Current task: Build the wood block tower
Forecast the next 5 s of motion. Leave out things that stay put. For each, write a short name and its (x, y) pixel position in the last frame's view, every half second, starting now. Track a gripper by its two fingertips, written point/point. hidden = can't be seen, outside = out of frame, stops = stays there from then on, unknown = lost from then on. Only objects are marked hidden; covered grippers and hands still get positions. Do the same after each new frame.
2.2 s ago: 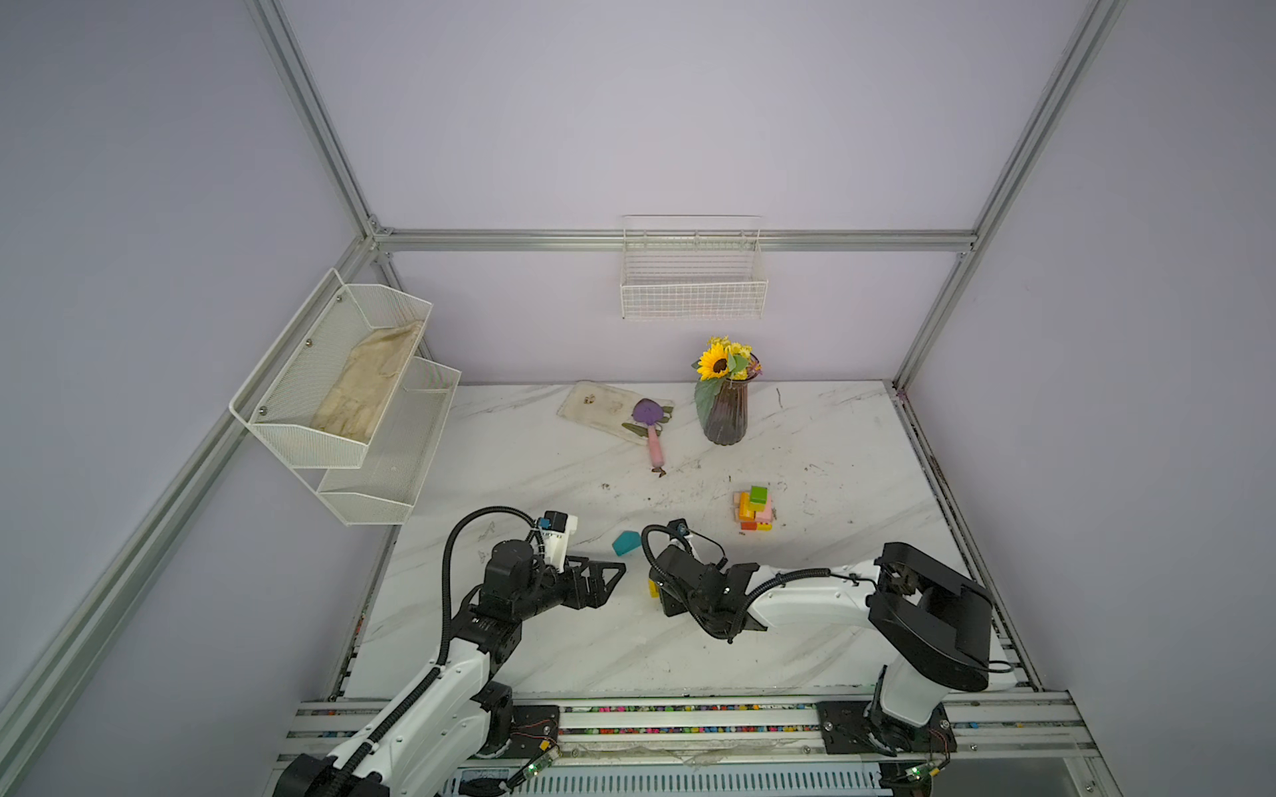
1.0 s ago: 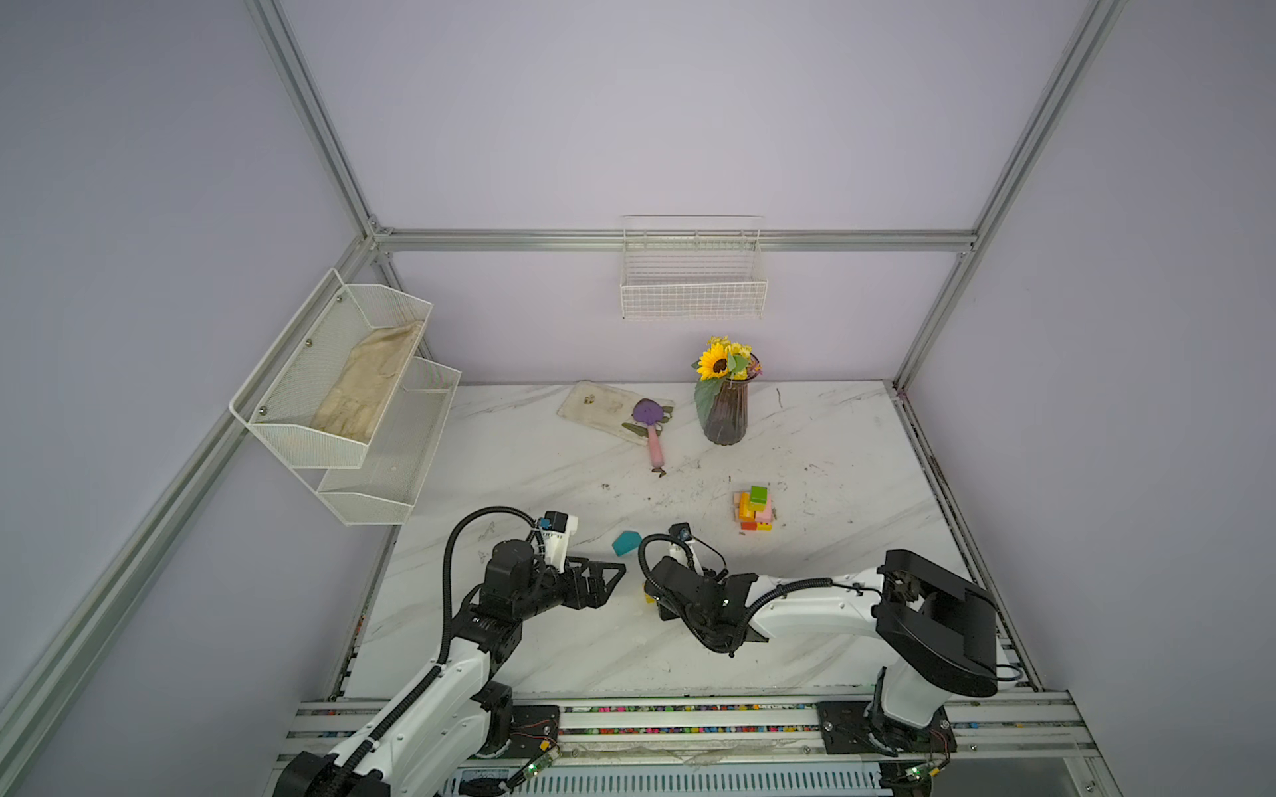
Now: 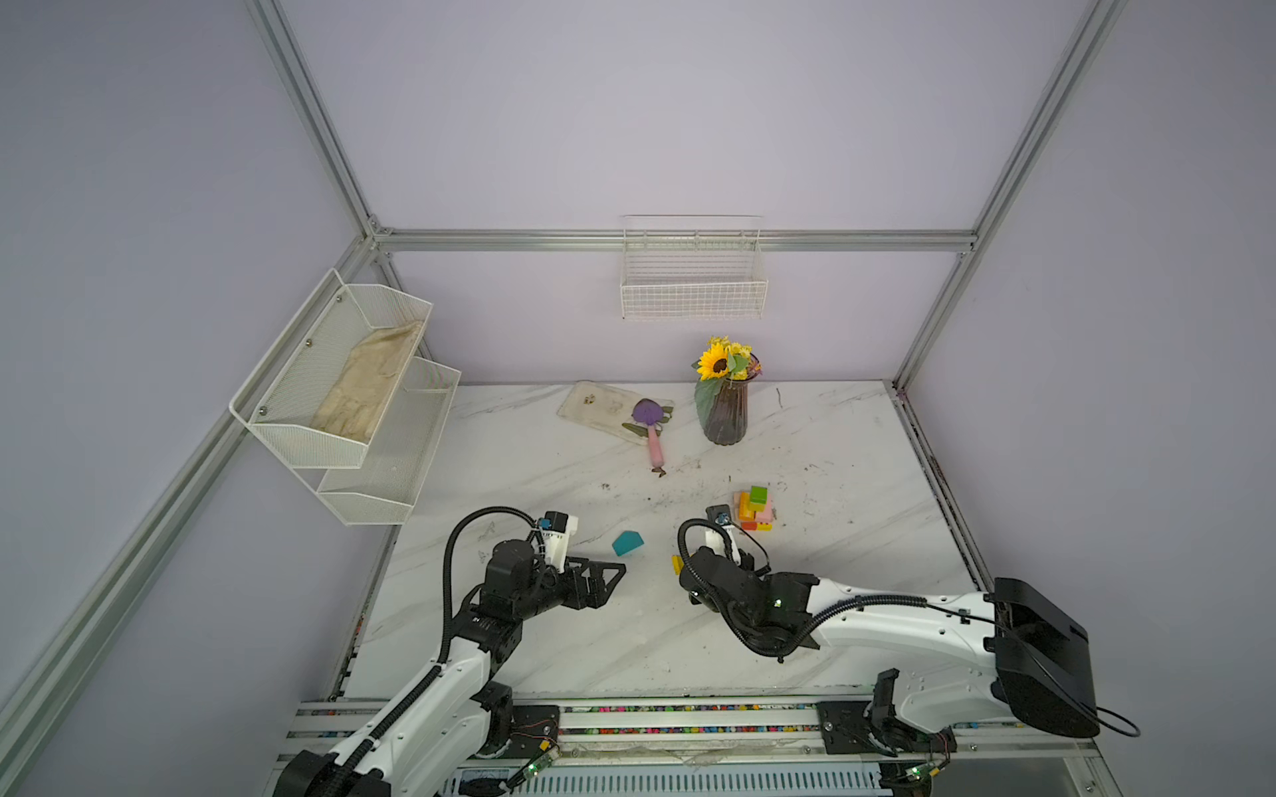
yellow wooden block: (682, 566) (718, 510) (752, 483) (765, 475) (760, 483) stops
robot's right gripper: (698, 551)/(703, 550) (735, 493)/(740, 492) (789, 459)/(794, 460) (782, 464)/(787, 465) (774, 473)/(778, 474) stops

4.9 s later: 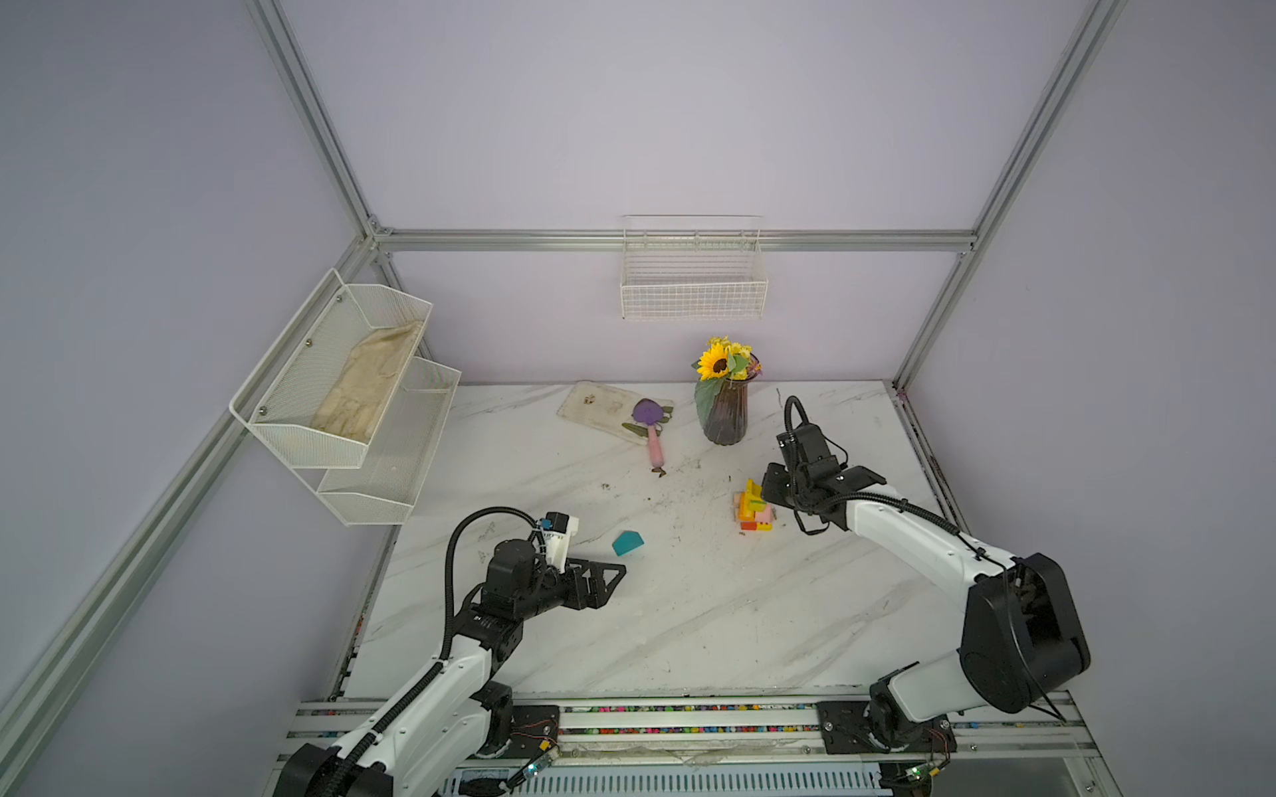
teal wooden block: (626, 542) (626, 542) (626, 542) (626, 542) (626, 542) (626, 542) hidden hidden hidden (604, 564) (603, 565)
robot's left gripper: (590, 564)/(624, 569) (590, 564)/(624, 569) (590, 564)/(624, 569) (590, 564)/(624, 569) (579, 566)/(617, 568) (546, 556)/(591, 552) (531, 550)/(577, 542) stops
robot's right gripper: (771, 482)/(775, 483) (772, 482)/(776, 483) (772, 480)/(776, 481) (766, 479)/(784, 483) (775, 459)/(807, 466) (655, 516)/(688, 495) (601, 562)/(627, 534) (581, 554)/(603, 529) (585, 564)/(603, 537) (585, 568)/(600, 543) (592, 589)/(605, 566)

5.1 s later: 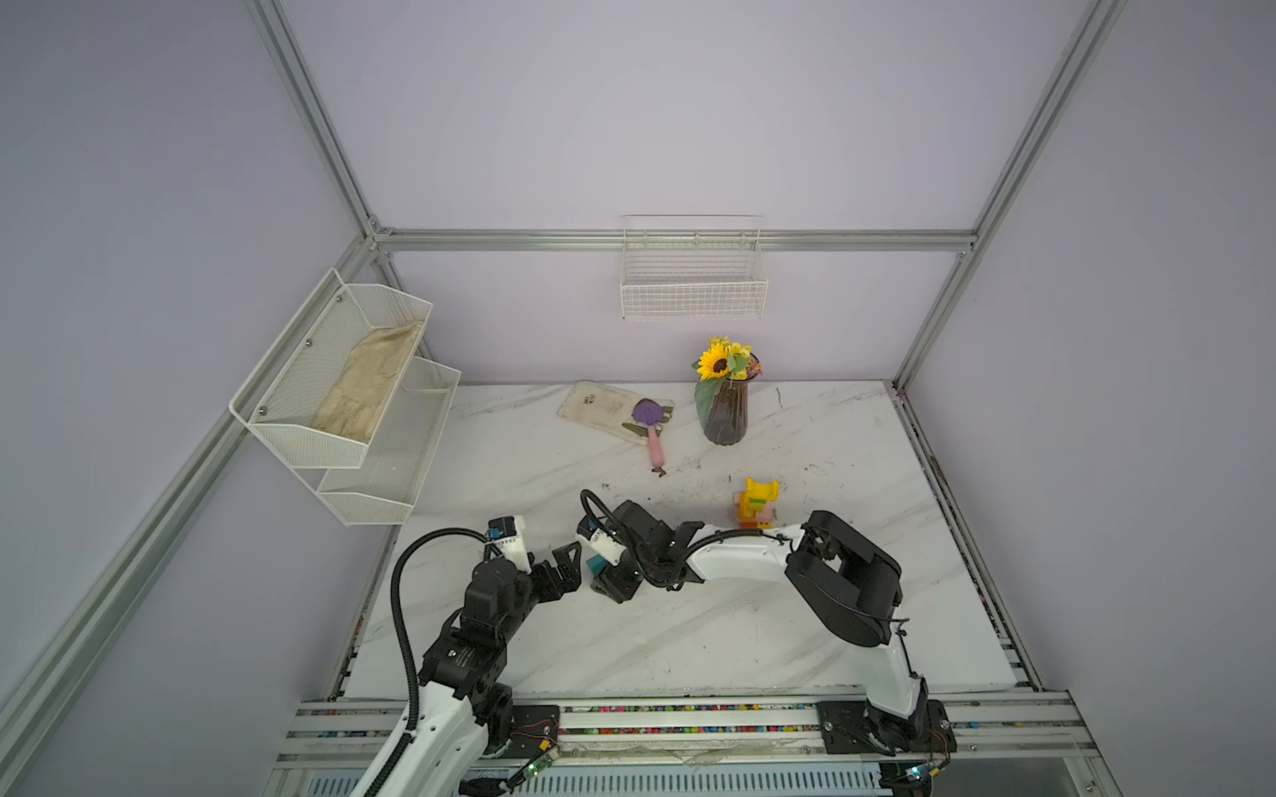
teal wooden block: (602, 566) (602, 562) (600, 566) (612, 570) (646, 527) (661, 508) (696, 470) (750, 476) (764, 494) stops
robot's right gripper: (593, 586)/(607, 562) (592, 575)/(605, 556) (589, 573)/(599, 559) (603, 575)/(611, 564) (656, 524)/(667, 512) (648, 517)/(654, 500) (696, 479)/(698, 462) (751, 480)/(751, 466) (764, 498)/(764, 486) stops

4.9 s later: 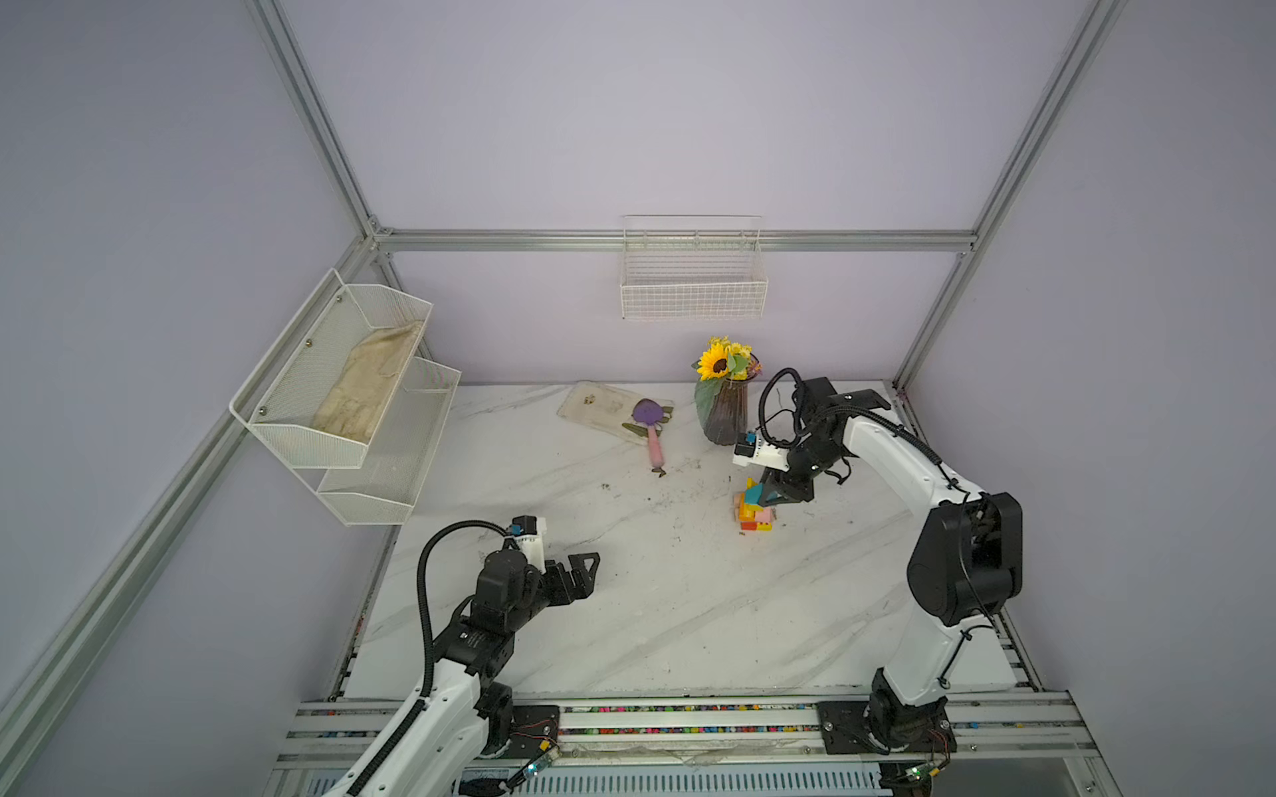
robot's right gripper: (759, 499)/(758, 487) (760, 487)/(761, 475) (758, 485)/(758, 473) (759, 486)/(760, 474) (760, 490)/(761, 478) (761, 489)/(761, 476) (762, 488)/(763, 474) (761, 488)/(763, 470) (759, 485)/(761, 467) (756, 430)/(767, 404) (824, 412)/(858, 410)

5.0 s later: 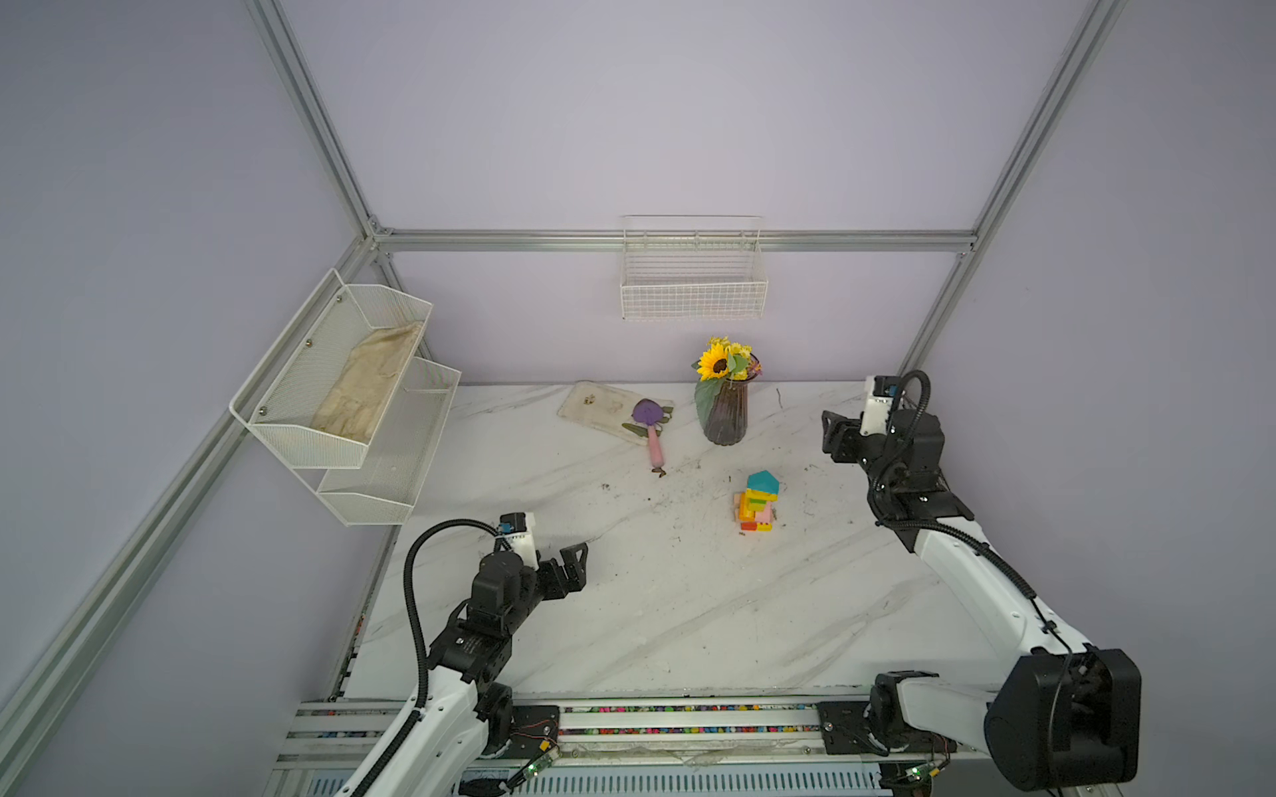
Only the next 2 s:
robot's left gripper: (540, 552)/(586, 546) (483, 509)/(539, 499) (455, 510)/(508, 493) (475, 518)/(526, 510) (479, 499)/(530, 492)
robot's right gripper: (824, 412)/(858, 410) (851, 481)/(901, 496) (836, 496)/(884, 506) (822, 492)/(868, 498) (817, 483)/(863, 488)

